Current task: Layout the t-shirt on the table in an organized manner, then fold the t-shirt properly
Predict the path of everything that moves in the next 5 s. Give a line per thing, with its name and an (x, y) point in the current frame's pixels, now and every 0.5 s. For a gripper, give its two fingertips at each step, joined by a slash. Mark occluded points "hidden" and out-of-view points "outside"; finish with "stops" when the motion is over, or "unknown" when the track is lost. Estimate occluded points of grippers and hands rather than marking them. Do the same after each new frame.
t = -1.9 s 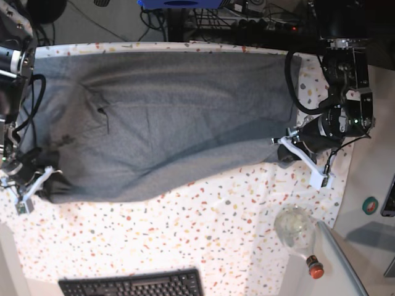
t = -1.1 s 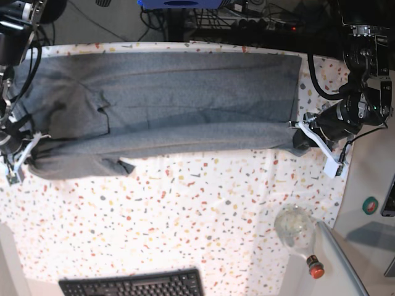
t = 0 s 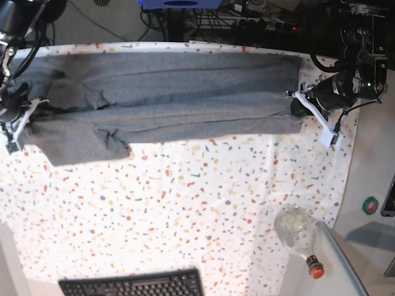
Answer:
grey t-shirt: (151, 100) (151, 97) (151, 97) (151, 110) (150, 123) (149, 133) stops
robot's left gripper: (295, 114)/(294, 114) (295, 103)/(294, 103) (296, 103)/(290, 102) (310, 119)/(310, 119) (274, 100)/(274, 100) (272, 139)/(272, 139) (299, 148)/(299, 148) (358, 101)/(358, 102) (365, 86)/(365, 86) (365, 87)/(365, 87) (358, 89)/(358, 89)
robot's right gripper: (28, 128)/(28, 129) (33, 120)/(32, 120) (40, 116)/(22, 120) (8, 134)/(8, 134) (27, 122)/(27, 122) (29, 156)/(29, 156) (16, 178)/(15, 178) (59, 202)/(43, 196) (61, 189)/(44, 185) (51, 188)/(51, 188) (44, 185)/(43, 185)

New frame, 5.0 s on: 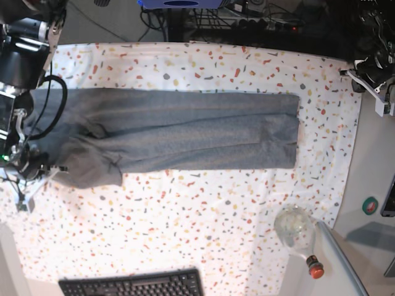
robot's left gripper: (358, 89)/(358, 89) (358, 93)/(358, 93) (358, 93)/(358, 93) (354, 94)/(354, 94) (280, 130)/(280, 130) (290, 124)/(289, 124) (288, 131)/(288, 131) (286, 115)/(286, 115) (276, 122)/(276, 122) (326, 135)/(326, 135) (319, 124)/(294, 130)
robot's right gripper: (44, 185)/(43, 185) (46, 152)/(46, 152) (47, 138)/(46, 138) (48, 128)/(45, 128) (60, 153)/(60, 153) (62, 134)/(61, 134) (18, 151)/(18, 151) (18, 136)/(18, 136) (26, 150)/(26, 150) (21, 147)/(21, 147) (22, 145)/(22, 145)

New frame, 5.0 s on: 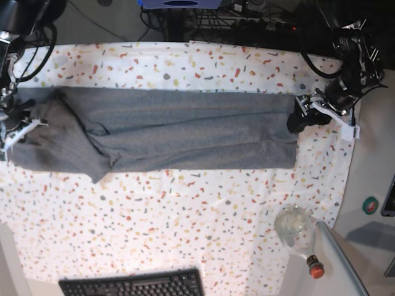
grey t-shirt: (151, 131) (151, 131) (172, 128) (154, 126) (145, 126) stops
robot's left gripper: (319, 124)/(294, 130) (294, 133)/(276, 141) (308, 130)/(306, 130) (244, 122)/(242, 121) (207, 133)/(204, 131) (199, 134)/(196, 132) (196, 130)/(193, 128) (196, 131)/(193, 129) (196, 134)/(179, 121) (168, 130)/(152, 113) (317, 118)/(317, 118)
robot's right gripper: (22, 145)/(22, 145) (22, 144)/(21, 144) (22, 144)/(21, 144) (22, 144)/(21, 144) (24, 138)/(23, 138) (24, 139)/(23, 139) (23, 142)/(23, 142) (23, 142)/(23, 142) (23, 142)/(23, 142) (23, 142)/(23, 142) (44, 162)/(23, 151)

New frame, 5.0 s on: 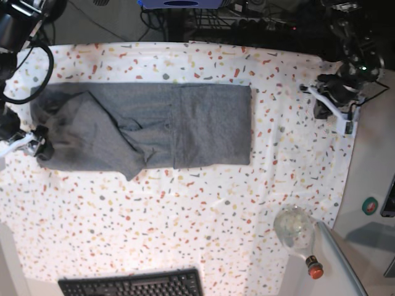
grey t-shirt: (144, 126) (144, 126) (144, 126) (136, 131) (139, 133) (151, 135) (170, 137) (175, 136) (175, 135) (175, 134) (175, 131)
robot's left gripper: (317, 118)/(317, 118) (303, 114)/(303, 114) (259, 124)/(259, 124) (224, 134)/(224, 134) (223, 138)/(223, 138) (219, 142)/(219, 142) (219, 141)/(218, 141) (219, 140)/(219, 140) (226, 137)/(226, 137) (295, 123)/(295, 123) (317, 105)/(317, 105)
robot's right gripper: (44, 162)/(23, 151) (36, 143)/(23, 132) (57, 137)/(43, 127) (50, 138)/(49, 137) (45, 153)/(44, 153) (113, 152)/(110, 153) (175, 145)/(172, 146) (196, 143)/(194, 144) (192, 150)/(190, 150) (184, 146)/(182, 146) (225, 149)/(209, 151)

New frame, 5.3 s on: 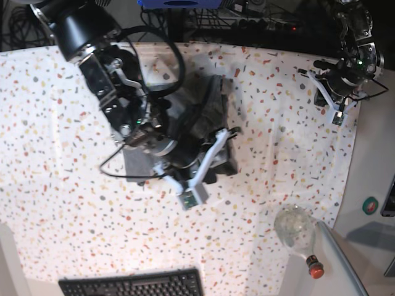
robot's left gripper: (321, 105)/(321, 105) (354, 101)/(354, 101) (353, 97)/(353, 97) (354, 97)/(354, 97) (354, 97)/(354, 97) (354, 97)/(354, 97) (354, 97)/(354, 97) (345, 96)/(345, 96) (283, 127)/(283, 127) (248, 128)/(218, 123) (223, 138)/(200, 135)
robot's right gripper: (227, 177)/(209, 183) (197, 118)/(197, 118) (222, 103)/(222, 103) (205, 119)/(205, 119) (236, 97)/(236, 97) (190, 184)/(190, 184) (233, 151)/(233, 151) (190, 190)/(190, 190) (138, 166)/(138, 166) (97, 171)/(97, 171) (81, 158)/(81, 158)

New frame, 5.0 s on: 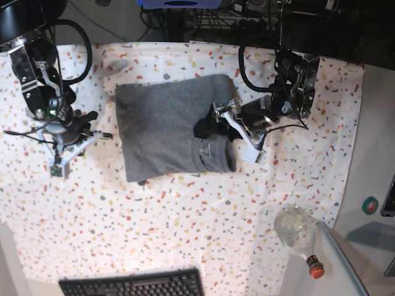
grey t-shirt: (177, 126) (193, 126) (170, 120) (151, 120) (148, 126) (148, 128) stops
robot's left gripper: (223, 138)/(200, 135) (216, 162)/(215, 158) (153, 151)/(153, 147) (151, 161)/(151, 156) (141, 165)/(142, 160) (139, 167)/(140, 161) (127, 216)/(126, 197) (244, 81)/(244, 81) outside outside outside
robot's right gripper: (81, 158)/(81, 158) (36, 132)/(36, 132) (20, 99)/(20, 99) (27, 100)/(27, 100) (28, 100)/(27, 100) (28, 100)/(28, 100) (25, 102)/(25, 102) (12, 31)/(12, 31) outside outside outside

